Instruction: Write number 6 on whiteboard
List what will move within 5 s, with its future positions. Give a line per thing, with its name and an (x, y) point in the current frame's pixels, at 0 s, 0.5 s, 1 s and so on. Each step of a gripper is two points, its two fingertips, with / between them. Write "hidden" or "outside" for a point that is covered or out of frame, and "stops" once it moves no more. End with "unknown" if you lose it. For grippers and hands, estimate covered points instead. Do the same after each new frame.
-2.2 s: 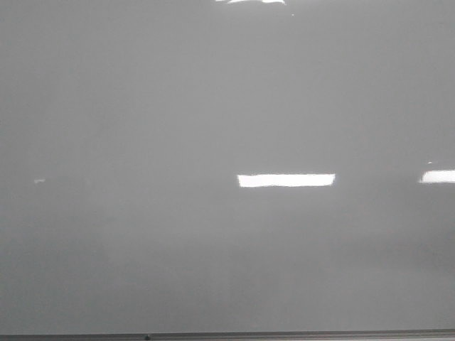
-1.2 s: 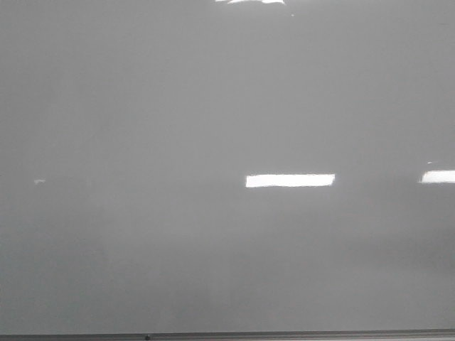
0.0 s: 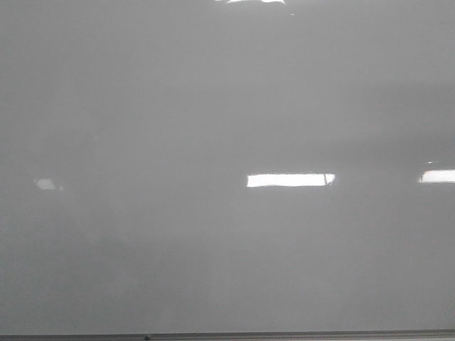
black whiteboard marker with taped padding: hidden hidden hidden hidden hidden hidden (187, 89) (262, 76) (262, 77) (278, 74) (351, 62)
left gripper: outside outside outside outside outside outside (161, 135)/(177, 118) (237, 132)/(259, 111) (239, 134)/(262, 112) (217, 126)/(239, 104) (120, 94)/(136, 66)
right gripper: outside outside outside outside outside outside (438, 87)/(443, 65) (328, 86)/(306, 35) (318, 74)/(306, 39) (332, 70)/(322, 38) (401, 61)/(397, 30)

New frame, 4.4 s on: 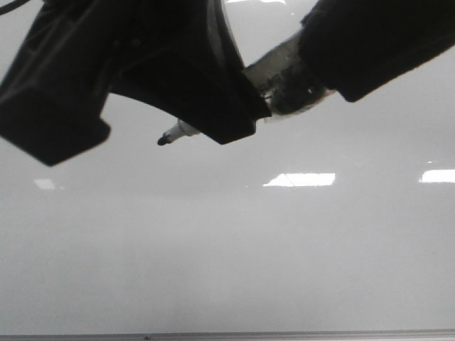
black whiteboard marker with taped padding: (262, 77) (335, 64) (408, 52) (325, 38) (271, 51) (233, 108) (254, 92) (272, 98) (237, 110) (203, 117) (201, 118)
left gripper: (239, 134)/(262, 112) (141, 101)/(159, 75) (44, 68)/(57, 37) outside outside outside outside outside (119, 174)/(117, 94) (144, 170)/(150, 114) (171, 162)/(187, 135)
right gripper: (317, 72)/(306, 39) (386, 63)/(381, 32) (454, 53)/(454, 25) (352, 46)/(347, 25) (289, 60)/(284, 42) (248, 117)/(244, 99) (272, 102)/(268, 81) (297, 107)/(291, 80) (275, 120)/(267, 81) (248, 128)/(238, 83) (243, 126)/(235, 81)

